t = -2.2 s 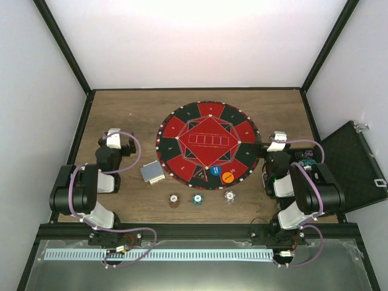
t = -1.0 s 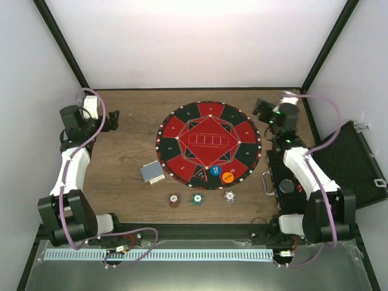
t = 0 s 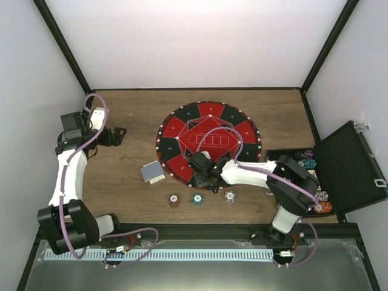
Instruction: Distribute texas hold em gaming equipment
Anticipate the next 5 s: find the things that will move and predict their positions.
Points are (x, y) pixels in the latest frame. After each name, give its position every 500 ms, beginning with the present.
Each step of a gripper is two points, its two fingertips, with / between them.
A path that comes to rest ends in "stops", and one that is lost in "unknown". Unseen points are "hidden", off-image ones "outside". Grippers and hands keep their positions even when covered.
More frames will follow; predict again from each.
blue small blind button: hidden hidden (215, 170) (215, 170) (215, 170) hidden hidden hidden hidden hidden (208, 123)
robot's left gripper: (106, 127)/(126, 130) (107, 126)/(126, 129) (105, 124)/(125, 127) (102, 123)/(123, 126) (103, 124)/(123, 126) (104, 124)/(124, 126) (103, 123)/(124, 125) stops
robot's right gripper: (197, 179)/(209, 175) (198, 179)/(206, 176) (186, 169)/(192, 166) (170, 152)/(176, 149) (190, 159)/(206, 152) (207, 174)/(223, 169) (207, 173)/(219, 169) (209, 174)/(223, 170) (211, 175)/(220, 172) (208, 152)/(215, 150) (205, 119)/(211, 118)

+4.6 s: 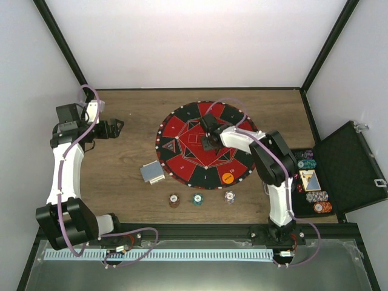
blue small blind button: hidden (208, 123) hidden hidden hidden (206, 113) stops
robot's right gripper: (208, 144)/(214, 142) (204, 118)/(210, 117) (205, 123)/(219, 121) (208, 130)/(215, 128) (206, 118)/(210, 117) (208, 128)/(222, 125) (185, 167)/(202, 159) (168, 199)/(184, 185) (168, 204)/(181, 191) (166, 202)/(176, 191) (167, 201)/(175, 192)

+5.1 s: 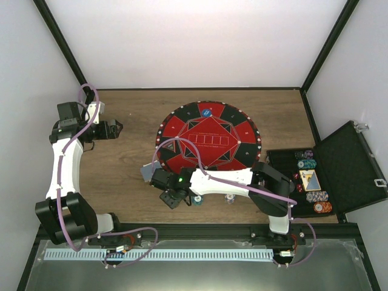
robot's right gripper: (167, 201)/(175, 192) (167, 204)/(176, 194) (169, 203)/(175, 196) (165, 193)/(172, 186) (171, 151)/(179, 146) (174, 156)/(182, 152) (176, 158)/(183, 153) (174, 157)/(187, 149) (164, 185)/(178, 173) (166, 202)/(179, 190) (168, 203)/(178, 194)

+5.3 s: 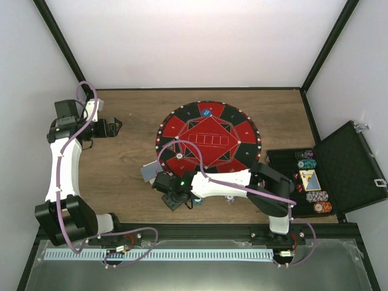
robot's right gripper: (169, 203)/(177, 196) (169, 202)/(176, 196) (181, 161)/(189, 157) (210, 109)/(218, 108) (206, 121)/(214, 120) (202, 122)/(215, 120) (169, 162)/(185, 152) (164, 201)/(179, 189) (168, 205)/(179, 195) (169, 206)/(178, 198) (168, 206)/(176, 198)

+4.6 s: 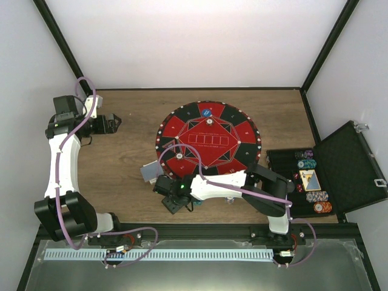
robot's right gripper: (168, 206)/(178, 198) (168, 206)/(176, 198) (168, 205)/(175, 199) (171, 192)/(178, 187) (211, 170)/(220, 167) (212, 171)/(220, 168) (204, 169)/(219, 164) (186, 196)/(200, 187) (191, 201)/(201, 194) (192, 201)/(199, 196) (188, 194)/(196, 189)

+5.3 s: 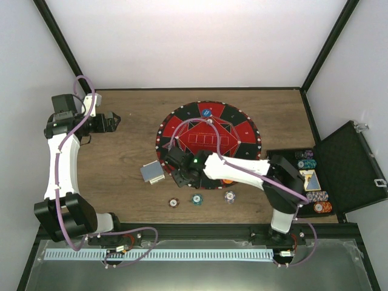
robot's right gripper: (178, 177)/(186, 173) (174, 166)/(182, 163) (174, 167)/(186, 161) (185, 194)/(200, 184) (188, 203)/(202, 194) (191, 201)/(201, 195) (193, 200)/(200, 195) (195, 163)/(203, 160) (207, 117)/(215, 116) (200, 120)/(207, 119) (196, 122)/(203, 121)

